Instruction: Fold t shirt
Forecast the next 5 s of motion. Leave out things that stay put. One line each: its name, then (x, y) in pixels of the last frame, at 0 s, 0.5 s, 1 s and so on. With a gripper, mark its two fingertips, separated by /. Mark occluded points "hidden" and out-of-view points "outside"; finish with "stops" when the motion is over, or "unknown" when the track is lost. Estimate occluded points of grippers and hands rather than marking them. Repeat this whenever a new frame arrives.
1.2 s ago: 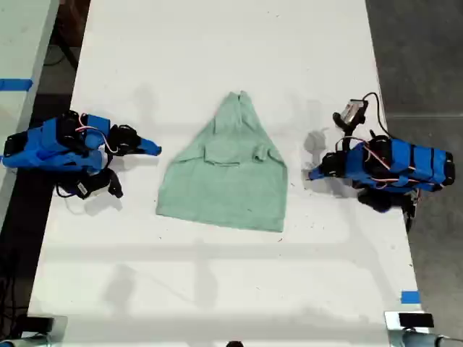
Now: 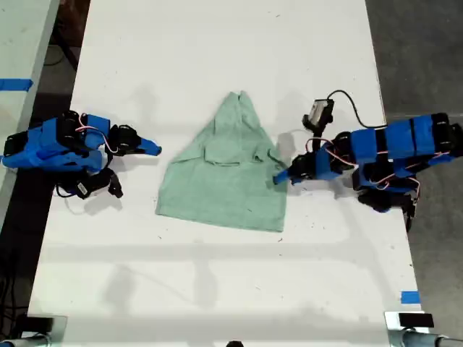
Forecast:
robot's right gripper: (288, 179)/(300, 180) (288, 183)/(289, 183) (276, 179)/(277, 179) (247, 181)/(252, 181) (243, 180)/(265, 177) (272, 175)/(288, 174) (303, 179)/(303, 179) (306, 179)/(306, 179) (307, 177)/(307, 177) stops

